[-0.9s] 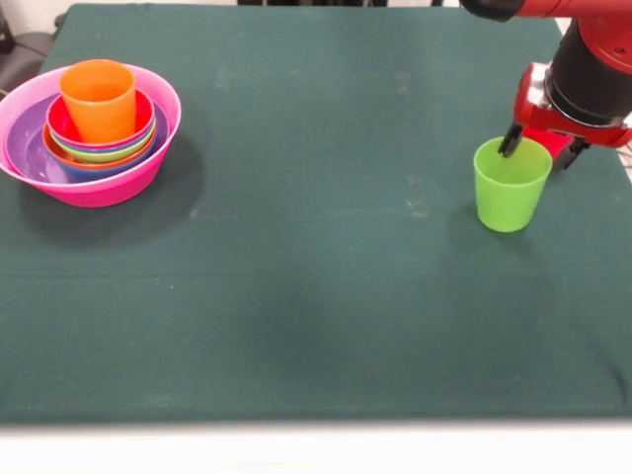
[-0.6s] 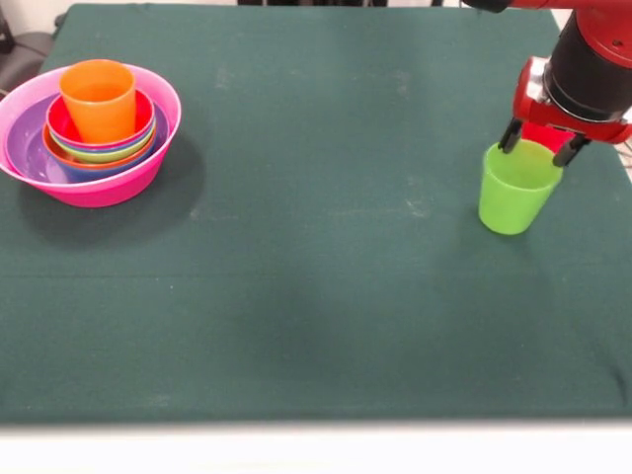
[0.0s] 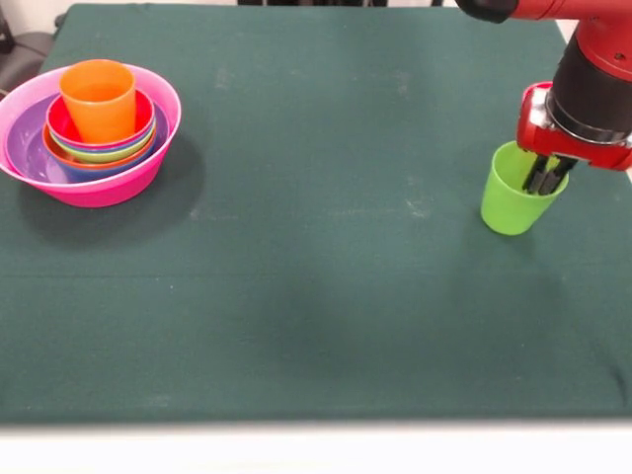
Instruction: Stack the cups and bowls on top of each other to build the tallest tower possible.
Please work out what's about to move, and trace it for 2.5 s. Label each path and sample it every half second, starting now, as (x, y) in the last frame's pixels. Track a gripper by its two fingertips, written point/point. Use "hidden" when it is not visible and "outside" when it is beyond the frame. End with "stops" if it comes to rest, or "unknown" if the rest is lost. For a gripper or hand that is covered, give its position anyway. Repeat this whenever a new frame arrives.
green cup: (522, 188) (527, 193) (514, 193) (499, 193) (488, 189) (493, 190)
gripper: (541, 197)/(541, 197) (551, 204)/(516, 195) (541, 204)/(502, 193) (531, 196)/(492, 184) (542, 120)/(501, 106) (550, 31)/(503, 15)

